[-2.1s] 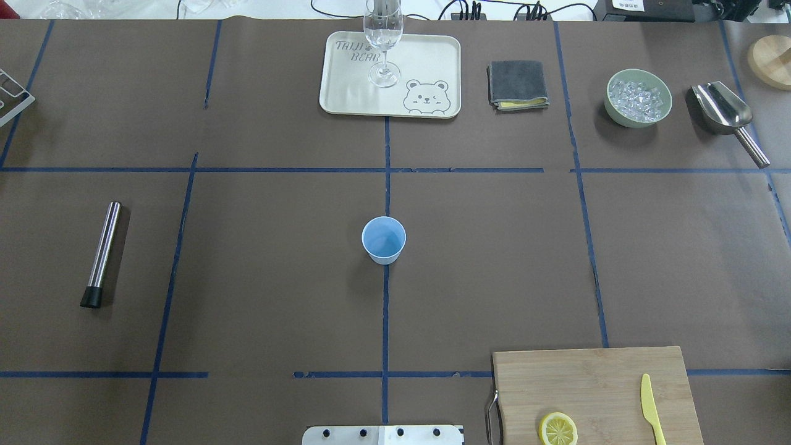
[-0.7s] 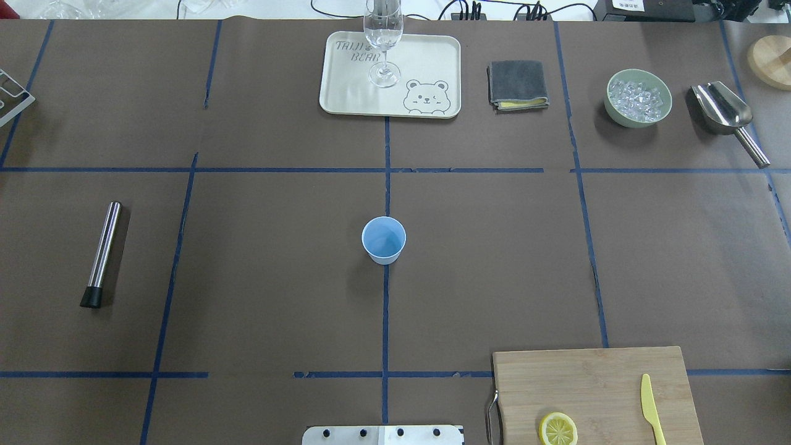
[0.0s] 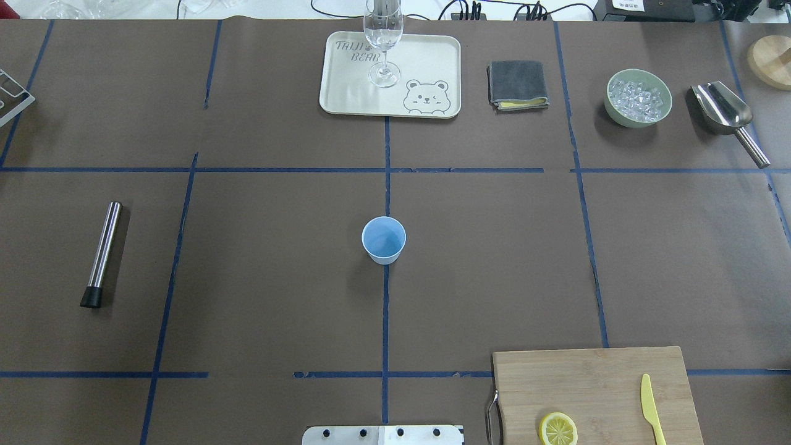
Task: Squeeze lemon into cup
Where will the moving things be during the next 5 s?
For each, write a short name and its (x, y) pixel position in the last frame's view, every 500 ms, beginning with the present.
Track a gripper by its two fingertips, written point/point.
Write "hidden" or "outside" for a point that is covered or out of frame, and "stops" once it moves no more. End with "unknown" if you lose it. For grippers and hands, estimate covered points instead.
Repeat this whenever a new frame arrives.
robot's right gripper: outside outside (769, 227)/outside (654, 302)/(702, 291) (577, 397)/(628, 383) (546, 439)/(598, 429) (534, 443)/(585, 434) (535, 442)/(585, 433) (532, 439)/(579, 431) (536, 431)/(576, 424) (539, 423)/(572, 418)

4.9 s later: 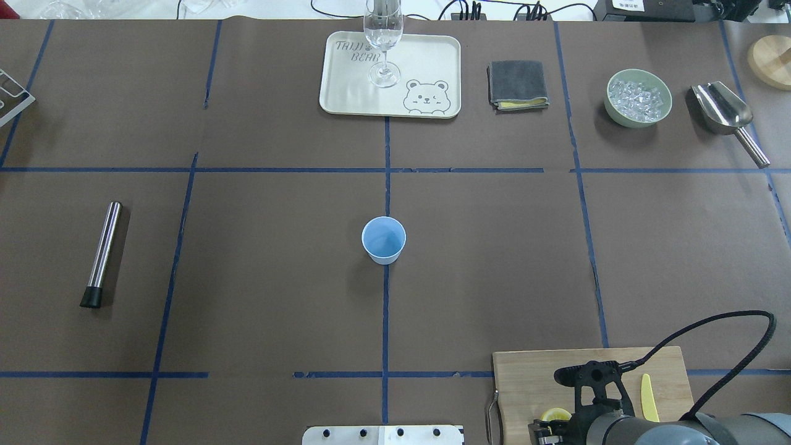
lemon slice: (557, 425) (560, 419) (562, 414) (563, 409) (565, 404) (541, 385) (483, 320) (429, 267) (399, 247) (390, 244) (384, 243)
robot's right gripper: (538, 426)/(572, 421) (542, 415)/(570, 411) (551, 415)/(579, 411) (554, 414)/(582, 410) (556, 409)/(586, 405) (531, 389)/(561, 387) (478, 324)/(507, 327) (416, 251)/(445, 257) (384, 232)/(413, 238) (374, 227)/(402, 233) (369, 226)/(407, 234)

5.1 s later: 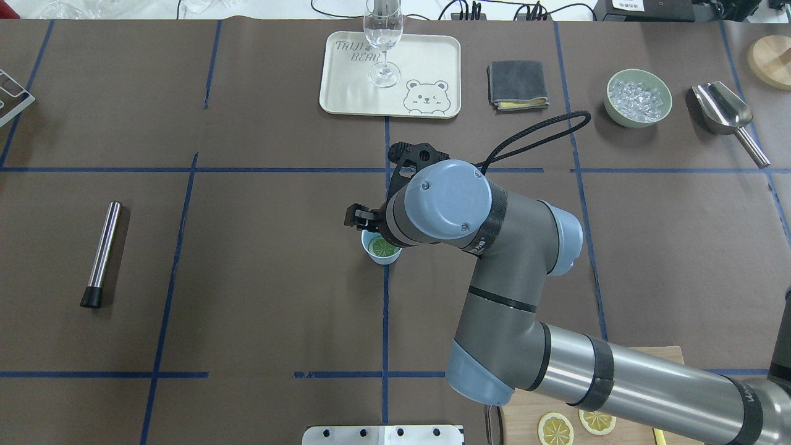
steel muddler with black tip: (103, 255) (103, 255) (103, 255) (103, 255) (103, 255) (103, 255) (103, 254) (108, 252) (151, 227) (251, 197) (358, 161)
robot's left gripper: outside outside outside (26, 198)/(67, 206) (69, 216)/(108, 222) (84, 232)/(123, 239) (99, 243)/(127, 248) (112, 240)/(124, 242) (130, 212)/(144, 215) (258, 182)/(273, 186) (364, 140)/(380, 146)
robot's right gripper: (365, 225)/(410, 234) (389, 204)/(437, 217) (513, 194)/(562, 199) (622, 198)/(669, 193) (642, 206)/(688, 199) (642, 207)/(688, 200) (642, 207)/(688, 200) (641, 206)/(688, 200) (643, 206)/(690, 200) (655, 215)/(702, 208) (672, 220)/(719, 212)

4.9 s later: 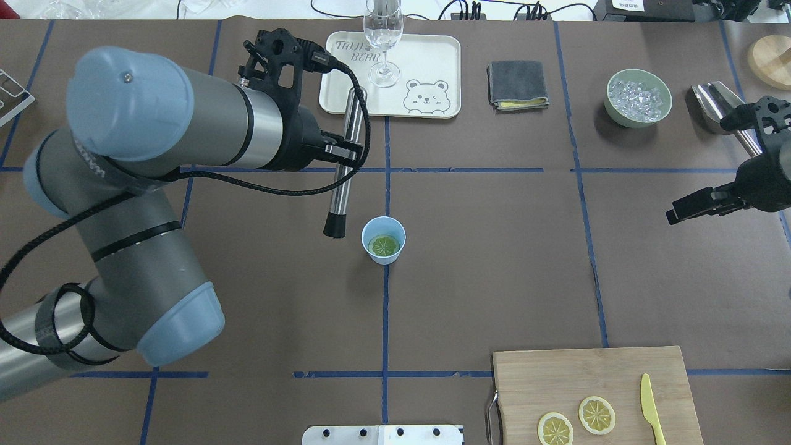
steel muddler with black tip: (346, 163) (392, 153) (394, 170) (390, 189) (389, 207) (392, 218) (393, 221) (393, 221) (394, 220) (397, 195) (400, 159)
robot's left gripper: (343, 151)/(359, 156) (395, 139)/(411, 145) (381, 139)/(396, 148) (382, 170)/(397, 179) (387, 191)/(401, 200) (391, 207)/(404, 216) (390, 209)/(403, 219) (390, 210)/(403, 219) (392, 207)/(406, 216) (403, 179)/(419, 190) (398, 138)/(416, 150)
robot's right gripper: (667, 218)/(714, 210) (681, 222)/(726, 215) (681, 223)/(726, 216) (680, 223)/(725, 217) (680, 225)/(725, 219) (680, 225)/(725, 219) (680, 226)/(726, 219) (680, 226)/(726, 220) (679, 225)/(725, 219) (683, 223)/(727, 218) (685, 223)/(730, 218)

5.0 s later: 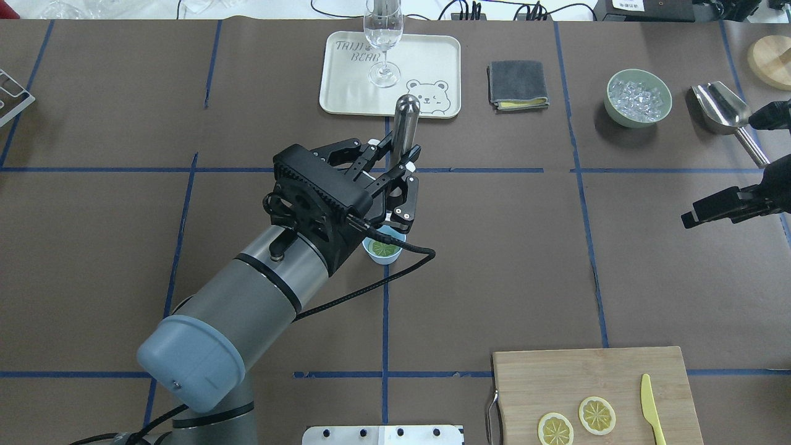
steel muddler with black tip: (400, 158) (381, 151) (307, 139) (236, 173) (166, 206) (107, 236) (105, 243) stops
robot's left gripper: (398, 138)/(416, 150) (368, 140)/(385, 152) (304, 136)/(317, 149) (208, 161)/(220, 171) (139, 196)/(153, 199) (109, 222)/(123, 225) (104, 231)/(118, 232) (103, 233)/(117, 234) stops
robot's right gripper: (685, 223)/(730, 218) (686, 222)/(731, 218) (689, 222)/(734, 218) (692, 225)/(737, 220) (696, 227)/(741, 223) (700, 230)/(746, 227) stops

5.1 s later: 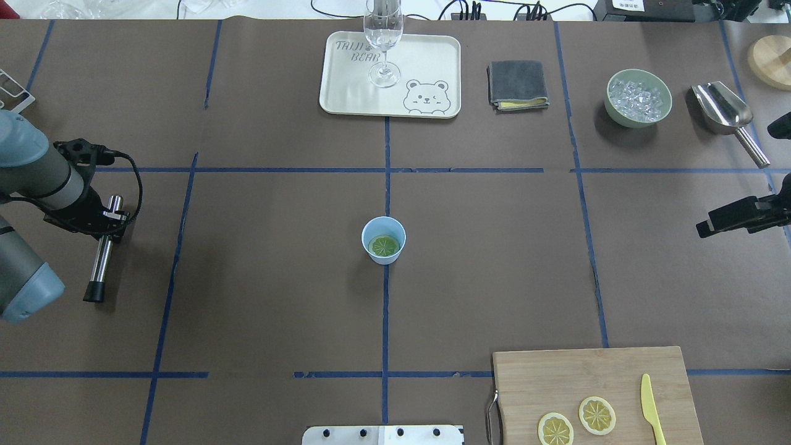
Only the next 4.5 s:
robot's left gripper: (102, 238)/(119, 239) (88, 233)/(131, 237) (59, 218)/(108, 225) outside outside outside outside outside outside outside
robot's right gripper: (701, 232)/(747, 228) (701, 232)/(747, 228) (719, 228)/(766, 226) outside outside outside stops

